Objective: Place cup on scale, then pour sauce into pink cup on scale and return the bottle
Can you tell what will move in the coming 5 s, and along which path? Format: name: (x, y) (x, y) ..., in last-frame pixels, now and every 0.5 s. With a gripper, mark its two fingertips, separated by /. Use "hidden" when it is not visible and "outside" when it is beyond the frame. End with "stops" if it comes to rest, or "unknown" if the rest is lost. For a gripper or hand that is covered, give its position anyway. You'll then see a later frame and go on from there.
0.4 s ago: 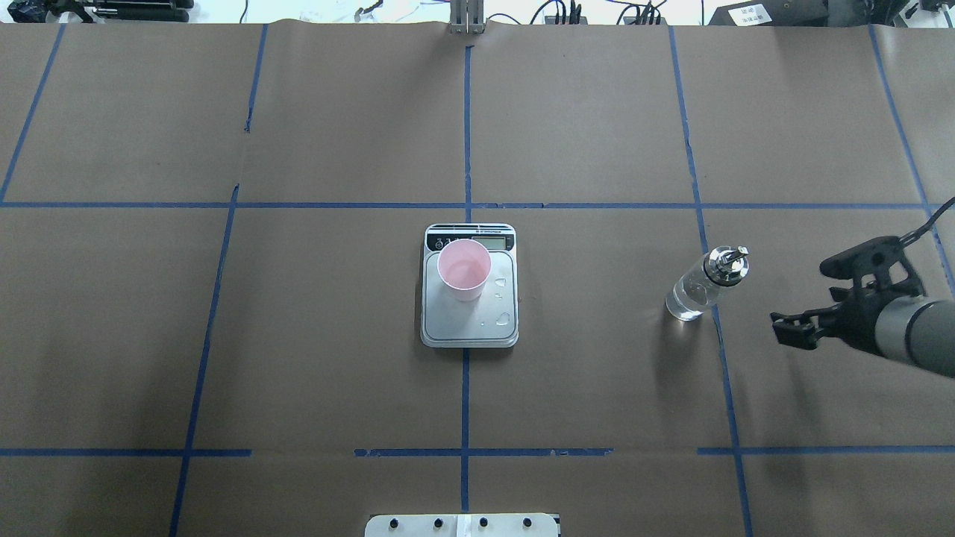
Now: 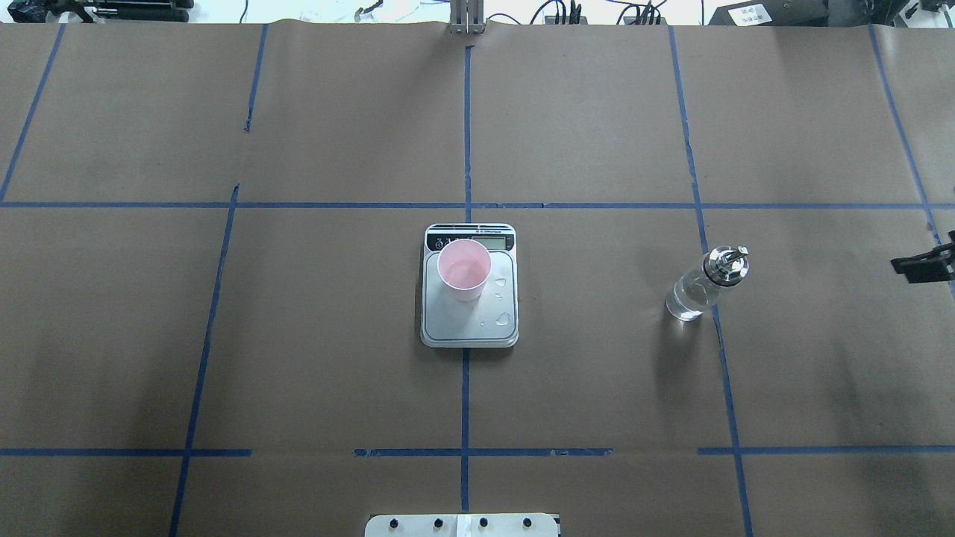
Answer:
robot's right gripper: (898, 265)/(952, 239) outside outside outside stops

